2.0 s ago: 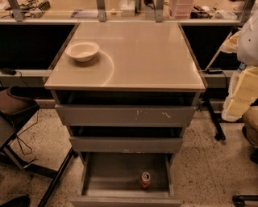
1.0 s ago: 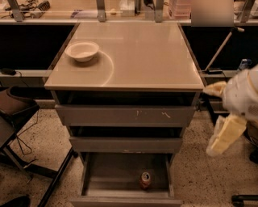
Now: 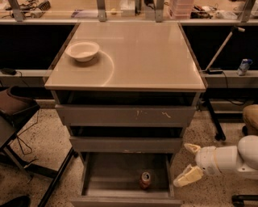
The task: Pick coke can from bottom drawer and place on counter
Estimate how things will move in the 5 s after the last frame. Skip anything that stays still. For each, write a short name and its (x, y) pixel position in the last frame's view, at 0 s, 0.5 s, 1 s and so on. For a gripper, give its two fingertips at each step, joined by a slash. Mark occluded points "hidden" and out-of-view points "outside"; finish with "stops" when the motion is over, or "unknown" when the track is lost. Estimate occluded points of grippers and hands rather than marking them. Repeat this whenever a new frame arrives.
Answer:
robot gripper with cream fingers: (175, 184)/(185, 146) (168, 189)/(179, 153) (158, 189)/(175, 157) (151, 183)/(171, 155) (143, 178)/(167, 152) (135, 174)/(161, 152) (126, 175)/(150, 157) (124, 174)/(150, 158) (126, 177)/(152, 163) (128, 181)/(155, 168) (128, 183)/(154, 169)

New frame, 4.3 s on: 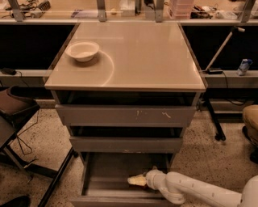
red coke can: (145, 181) (145, 181) (145, 181) (145, 181) (141, 182) (140, 181) (150, 177) (165, 172) (187, 156) (207, 136) (214, 127)
robot gripper with cream fingers: (128, 180)/(155, 167) (128, 182)/(155, 169) (128, 184)/(154, 171) (129, 184)/(152, 172) (134, 181)/(144, 175) (135, 180)/(144, 175) (145, 177)/(153, 170) (159, 171)/(168, 163) (181, 155)/(190, 148) (204, 133)/(212, 126) (211, 123)/(220, 116)

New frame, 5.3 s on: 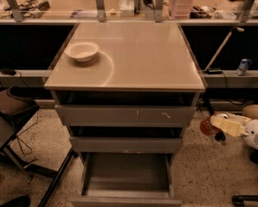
red coke can: (214, 124) hidden hidden hidden hidden hidden hidden (200, 35) (189, 42) (179, 37) (176, 27)
robot gripper with cream fingers: (211, 120)/(219, 114) outside outside outside outside outside outside (191, 28)/(198, 21) (181, 35)/(187, 28) (172, 31)/(178, 23) (168, 20)/(174, 14)

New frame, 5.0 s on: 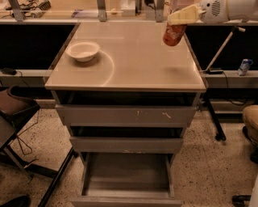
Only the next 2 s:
red coke can: (176, 27) (176, 45) (176, 63) (174, 67) (175, 67)
robot gripper with cream fingers: (168, 20)/(174, 14) (169, 37)/(175, 31) (169, 55)/(175, 49) (167, 58)/(173, 51) (167, 58)/(174, 52)

